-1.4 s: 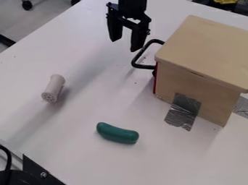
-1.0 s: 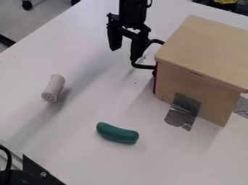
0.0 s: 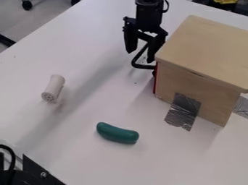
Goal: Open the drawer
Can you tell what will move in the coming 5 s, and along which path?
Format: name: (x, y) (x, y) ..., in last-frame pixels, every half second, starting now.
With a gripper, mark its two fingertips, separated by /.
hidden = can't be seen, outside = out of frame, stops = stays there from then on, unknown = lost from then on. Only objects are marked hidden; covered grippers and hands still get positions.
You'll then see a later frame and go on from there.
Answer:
wooden drawer with red front and black handle: (201, 71) (201, 71) (201, 70) (186, 64) (177, 61) (173, 59) (165, 57) (160, 55) (157, 54) stops
black robot gripper: (131, 52)/(150, 63) (134, 57)/(144, 62) (136, 56)/(141, 58) (124, 51)/(128, 52) (116, 47)/(120, 49) (113, 47)/(117, 48) (106, 45)/(110, 47) (101, 45)/(106, 47) (97, 44)/(102, 45) stops

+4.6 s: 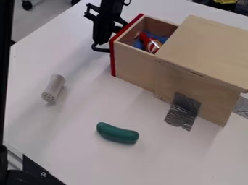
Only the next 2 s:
black robot gripper: (97, 43)/(101, 45) (95, 43)/(101, 46) (86, 46)/(98, 52) (82, 44)/(100, 53) (84, 41)/(102, 51)

